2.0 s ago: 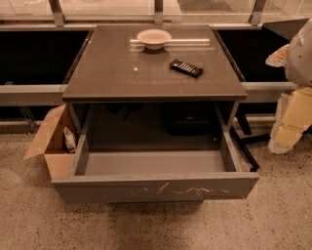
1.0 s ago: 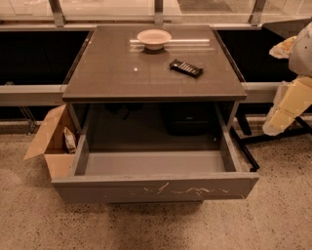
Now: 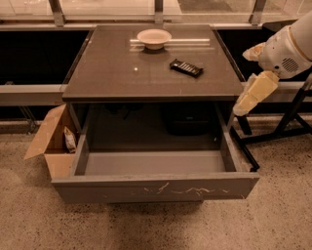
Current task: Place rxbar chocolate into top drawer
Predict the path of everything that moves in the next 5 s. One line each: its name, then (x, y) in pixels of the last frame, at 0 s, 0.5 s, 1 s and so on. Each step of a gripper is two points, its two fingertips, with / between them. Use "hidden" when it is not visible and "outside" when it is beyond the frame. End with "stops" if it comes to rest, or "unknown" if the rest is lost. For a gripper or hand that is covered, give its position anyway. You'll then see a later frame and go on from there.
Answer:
robot gripper: (238, 112)/(244, 55) (234, 110)/(242, 55) (227, 103)/(237, 53) (214, 93)/(228, 50) (198, 88)/(217, 51) (191, 89)/(210, 56) (187, 87)/(208, 58) (186, 83)/(207, 57) (185, 81)/(207, 56) (183, 82)/(205, 59) (183, 79)/(201, 60)

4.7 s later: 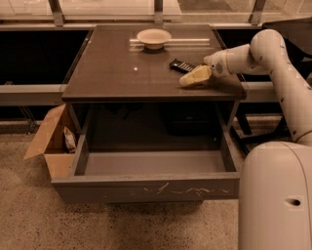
black rxbar chocolate bar: (186, 68) (186, 69) (185, 69) (184, 67) (182, 62) (179, 61) (171, 68) (164, 75) (156, 88) (151, 97) (147, 103)
robot gripper: (183, 82)/(204, 60) (184, 78)/(199, 61) (184, 74)/(193, 62) (184, 70)/(189, 61) (183, 66)/(187, 56) (180, 65)/(183, 54) (173, 72)/(175, 60) (167, 79)/(168, 66) (158, 92)/(159, 79) (153, 103)/(153, 89) (149, 109)/(149, 95)

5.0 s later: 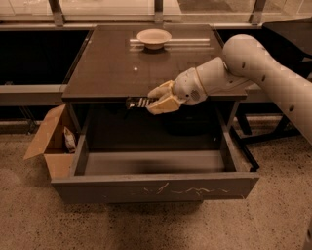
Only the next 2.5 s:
black rxbar chocolate bar: (147, 103) (142, 123) (139, 139) (139, 152) (142, 157) (152, 165)
robot gripper: (149, 109)/(149, 95) (144, 128)/(143, 114) (141, 143)/(140, 130) (141, 155)/(140, 143) (144, 160)/(143, 148) (152, 163)/(152, 141)

